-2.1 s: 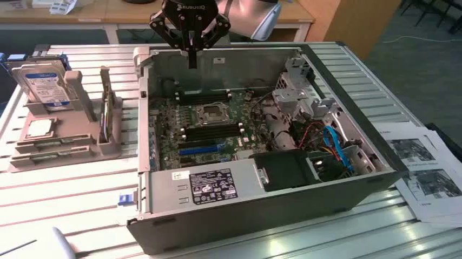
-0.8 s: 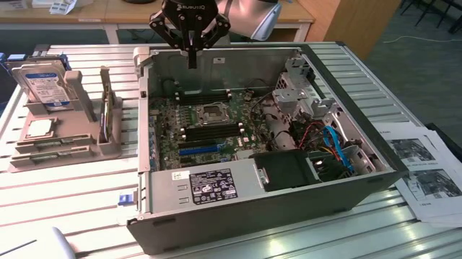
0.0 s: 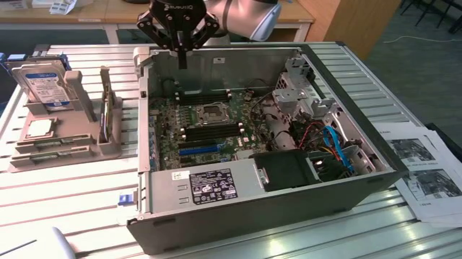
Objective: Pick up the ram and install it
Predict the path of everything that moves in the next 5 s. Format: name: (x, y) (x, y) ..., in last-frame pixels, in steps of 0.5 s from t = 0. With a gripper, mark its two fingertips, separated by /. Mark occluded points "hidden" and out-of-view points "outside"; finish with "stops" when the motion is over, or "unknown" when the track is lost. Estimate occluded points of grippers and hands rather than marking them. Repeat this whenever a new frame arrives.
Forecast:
black Robotiq gripper: (180, 68)/(185, 68) (171, 69)/(175, 69) (160, 69)/(165, 69) (149, 70)/(154, 70) (138, 70)/(142, 70) (126, 71)/(131, 71) (114, 71)/(119, 71) (101, 72)/(106, 72) (88, 73)/(93, 72) (74, 74)/(79, 73) (61, 75)/(66, 74)

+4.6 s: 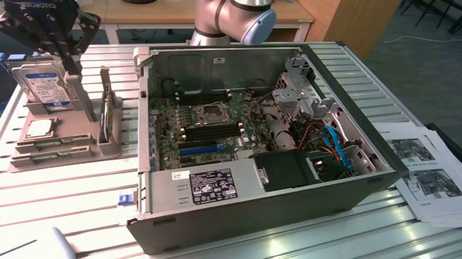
black Robotiq gripper: (71, 74)/(77, 73) (58, 75)/(63, 74) (44, 75)/(50, 75) (30, 76)/(35, 75) (16, 77)/(21, 76) (5, 78)/(10, 77) (5, 78)/(10, 77) (6, 76)/(11, 75) (9, 71)/(14, 70) stops

